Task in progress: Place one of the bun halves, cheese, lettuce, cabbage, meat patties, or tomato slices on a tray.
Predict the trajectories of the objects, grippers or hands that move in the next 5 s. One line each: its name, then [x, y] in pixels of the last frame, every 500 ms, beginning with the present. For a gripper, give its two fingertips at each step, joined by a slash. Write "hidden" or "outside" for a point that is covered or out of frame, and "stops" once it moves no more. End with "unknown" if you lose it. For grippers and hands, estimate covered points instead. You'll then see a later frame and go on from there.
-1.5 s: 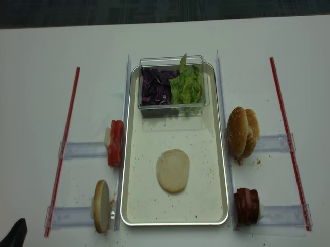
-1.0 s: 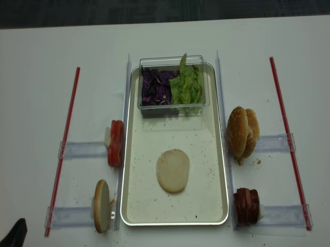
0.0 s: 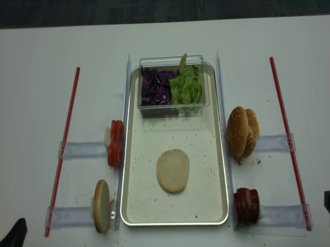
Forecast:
right gripper: outside outside [307, 223]/[329, 224] [300, 190]/[327, 191] [284, 115]/[320, 116] [272, 69]/[305, 69] [266, 67]/[298, 67] [234, 80]/[265, 75] [200, 95]/[229, 84] [176, 103]/[203, 89] [170, 100]/[196, 85]

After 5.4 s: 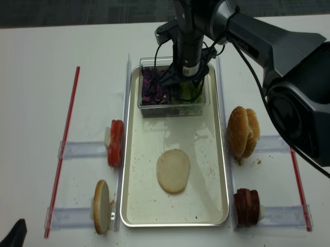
green lettuce leaf: [186, 88] [185, 88] [184, 88] [181, 76] [184, 79] [195, 103] [204, 136] [185, 152] [172, 173] [168, 171] [169, 173]
right gripper: [176, 98]/[195, 88] [182, 91]/[187, 90] [183, 89]/[186, 88] [182, 75]/[185, 74] [186, 76]/[190, 75] [198, 100]/[202, 98] [206, 131]/[210, 129] [186, 145]/[191, 143] [172, 166]/[176, 164] [167, 164]/[171, 162] [169, 164]/[173, 162]

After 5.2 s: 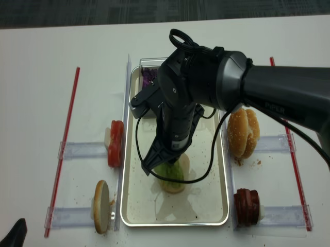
right gripper: [170, 164]/[174, 162] [161, 175]/[189, 151] [161, 175]/[189, 150] [159, 168]/[189, 142] [165, 138]/[203, 108] [212, 99]/[252, 83] [256, 63]/[298, 60] [269, 70]/[311, 68] [290, 123]/[329, 123] [311, 180]/[329, 185] outside

